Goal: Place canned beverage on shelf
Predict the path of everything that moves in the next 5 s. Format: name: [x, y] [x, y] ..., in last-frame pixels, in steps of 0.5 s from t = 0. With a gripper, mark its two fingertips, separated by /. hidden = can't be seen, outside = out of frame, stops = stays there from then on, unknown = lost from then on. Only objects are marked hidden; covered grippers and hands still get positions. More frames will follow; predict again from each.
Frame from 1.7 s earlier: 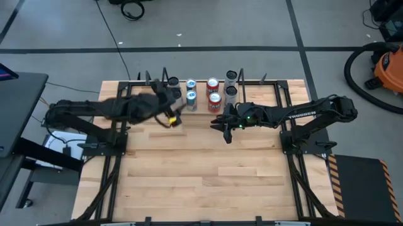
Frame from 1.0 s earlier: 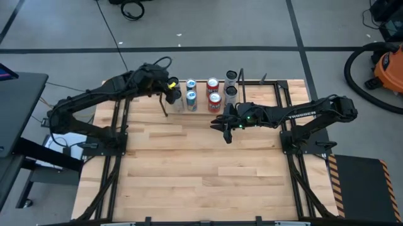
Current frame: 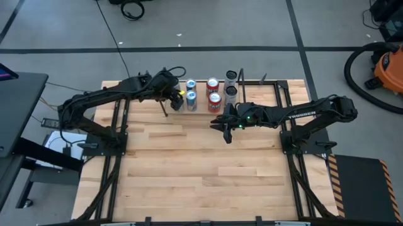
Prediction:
robot's left gripper: [172, 89]/[181, 97] [172, 91]/[182, 98] [172, 92]/[181, 99] [173, 92]/[181, 100] [171, 91]/[177, 99] [171, 92]/[174, 101] stops

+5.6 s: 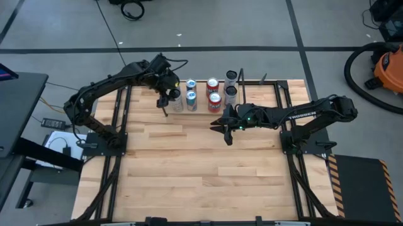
robot's left gripper: [175, 91]/[175, 100] [175, 90]/[174, 102] [173, 88]/[173, 100] [171, 86]/[172, 98] [162, 82]/[166, 94] [138, 84]/[141, 99] [118, 97]/[122, 112] [136, 102]/[140, 115] [148, 102]/[152, 114] [147, 99]/[154, 108] [147, 99]/[154, 107]
robot's right gripper: [210, 128]/[211, 124] [210, 128]/[211, 124] [210, 128]/[211, 124] [210, 128]/[211, 124] [222, 125]/[222, 121] [262, 122]/[260, 117] [261, 127]/[260, 122] [253, 136]/[252, 131] [251, 137]/[249, 133] [249, 139]/[248, 134] [246, 137]/[246, 133]

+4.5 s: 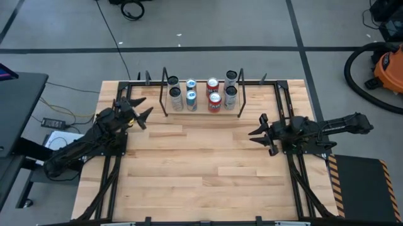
robot's left gripper: [147, 99]/[154, 108] [147, 99]/[154, 107] [146, 97]/[153, 106] [146, 98]/[153, 107] [153, 106]/[157, 117] [154, 110]/[157, 122] stops
robot's right gripper: [249, 139]/[248, 134] [246, 137]/[246, 133] [246, 138]/[246, 133] [248, 136]/[247, 132] [250, 126]/[250, 122] [252, 120]/[252, 116] stops

